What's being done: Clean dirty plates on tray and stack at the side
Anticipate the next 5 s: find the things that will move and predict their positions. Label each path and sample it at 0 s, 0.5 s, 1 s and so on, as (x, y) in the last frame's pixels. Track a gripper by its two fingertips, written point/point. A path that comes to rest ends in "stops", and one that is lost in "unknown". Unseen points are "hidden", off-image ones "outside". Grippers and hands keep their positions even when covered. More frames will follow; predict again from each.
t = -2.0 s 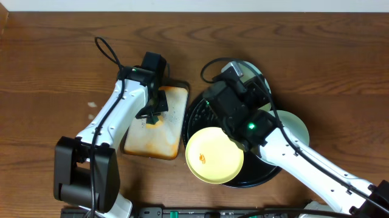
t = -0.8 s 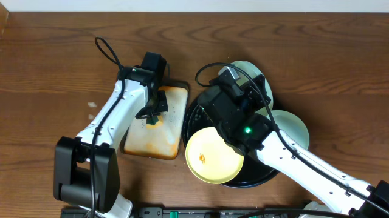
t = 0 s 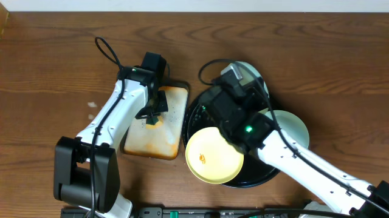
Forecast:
pale green plate: (246, 88) (258, 90) (322, 98) (342, 108) stops
light blue plate: (279, 137) (279, 137) (279, 137) (279, 137) (279, 137) (279, 137) (279, 137) (279, 137) (279, 137) (269, 124) (259, 119)
yellow and green sponge: (154, 117) (154, 117) (154, 117) (155, 117) (156, 117) (159, 120) (158, 121) (161, 113) (167, 104) stops
robot's left gripper: (153, 111)/(155, 111) (153, 111)/(155, 111) (153, 111)/(155, 111) (153, 111)/(155, 111) (155, 109)/(157, 109) (158, 113)/(160, 113) (158, 116)/(159, 116) (161, 106)/(163, 106) (166, 98)/(168, 98) stops
robot's right gripper: (261, 81)/(261, 81) (290, 85)/(290, 85) (359, 106)/(359, 106) (368, 125)/(369, 127) (343, 99)/(356, 111) (294, 105)/(310, 111) (293, 107)/(310, 113) (298, 123)/(315, 129) (298, 135)/(307, 139) (295, 130)/(295, 130) (282, 127)/(282, 127)

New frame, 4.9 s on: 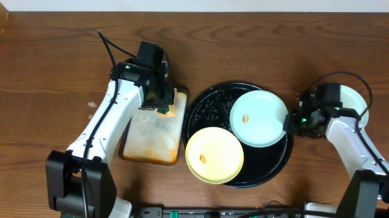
light blue plate: (259, 119) (258, 122) (258, 123) (260, 124) (260, 124) (259, 123) (253, 117) (248, 110) (248, 107) (251, 101) (254, 94)
yellow plate: (215, 155) (211, 156) (211, 156) (211, 156) (211, 156) (213, 158) (223, 161) (233, 163) stops
yellow and green sponge: (167, 104) (176, 102) (231, 105) (251, 120) (254, 126) (248, 125) (239, 118) (219, 107) (189, 101) (168, 104) (146, 107)
robot's left gripper: (166, 99)/(168, 99) (178, 97)/(179, 97) (234, 103)/(235, 103) (254, 118)/(255, 118) (252, 123)/(253, 123) (244, 121)/(245, 122) (230, 113)/(231, 114) (220, 107)/(221, 107) (167, 90)/(168, 90) (142, 103)/(143, 103) (144, 102)/(145, 102)
robot's right gripper: (284, 126)/(284, 126) (284, 127)/(284, 127) (286, 128)/(286, 128) (287, 129)/(287, 129) (287, 130)/(287, 130) (287, 131)/(287, 131) (288, 133)/(288, 133) (276, 117)/(280, 117) (267, 101)/(274, 101) (276, 96)/(276, 96) (281, 86)/(281, 86)

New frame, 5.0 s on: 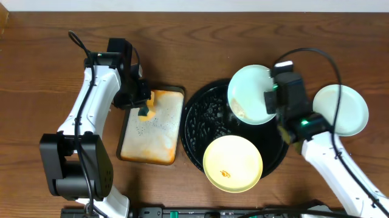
light blue plate: (254, 94) (251, 92) (252, 97) (252, 97) (253, 96) (258, 93) (272, 98) (334, 104) (344, 107) stops
yellow and green sponge: (146, 107) (146, 107) (146, 107) (146, 107) (146, 107) (146, 107) (146, 107) (146, 107) (147, 107) (148, 108) (151, 115)
robot's right gripper: (281, 86)/(281, 86) (268, 83)/(268, 83) (263, 87)/(263, 87) (264, 87)/(264, 87) (264, 87)/(264, 87) (275, 86)/(275, 86) (294, 86)/(294, 86) (371, 118)/(371, 118) (367, 116)/(376, 128) (281, 121)/(292, 125) (252, 148)/(259, 147)

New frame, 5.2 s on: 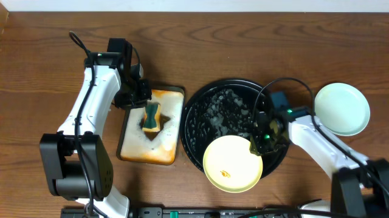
yellow plate: (233, 163) (234, 142) (239, 126) stops
robot's left gripper: (145, 103)/(147, 102) (145, 103)/(147, 102) (143, 102)/(149, 101) (148, 116)/(157, 115) (150, 119)/(151, 118) (141, 116)/(159, 113) (147, 126)/(151, 126) (143, 127)/(158, 125) (144, 116)/(156, 115) (146, 123)/(153, 122) (143, 123)/(154, 122)
robot's right gripper: (251, 151)/(258, 150) (258, 141)/(258, 141) (266, 127)/(266, 127) stops

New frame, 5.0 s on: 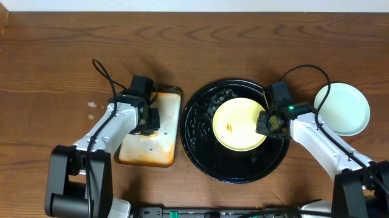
yellow and green sponge: (148, 124) (148, 124) (149, 124) (152, 120) (161, 110) (199, 107) (230, 119) (238, 126) (230, 125) (224, 121) (203, 103)
robot's left gripper: (143, 123)/(154, 122) (144, 118)/(154, 117) (146, 119)/(153, 118) (149, 121)/(150, 120) (158, 103)/(159, 102) (201, 100)/(202, 100) (235, 118)/(236, 117) (239, 126)/(240, 125) (230, 124)/(231, 124) (218, 119)/(219, 119) (205, 97)/(207, 97)

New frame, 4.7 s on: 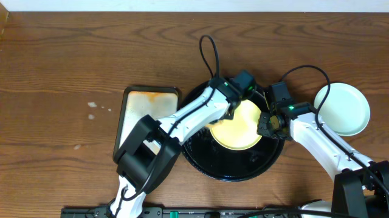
yellow plate: (236, 124) (236, 124) (237, 124) (238, 124) (239, 124) (241, 125) (258, 115) (250, 110) (257, 105) stops
yellow and green sponge: (219, 114) (192, 96) (167, 105) (146, 113) stops
robot's left gripper: (214, 111)/(215, 111) (181, 88)/(185, 87) (136, 105)/(141, 104) (139, 113)/(150, 111) (134, 114)/(156, 110) stops
robot's right gripper: (269, 130)/(269, 130) (258, 122)/(266, 123) (255, 125)/(260, 125) (258, 125)/(263, 125) (265, 120)/(272, 120) (267, 125)/(267, 125) (282, 106)/(282, 106) (267, 102)/(267, 102) (268, 97)/(268, 97) stops

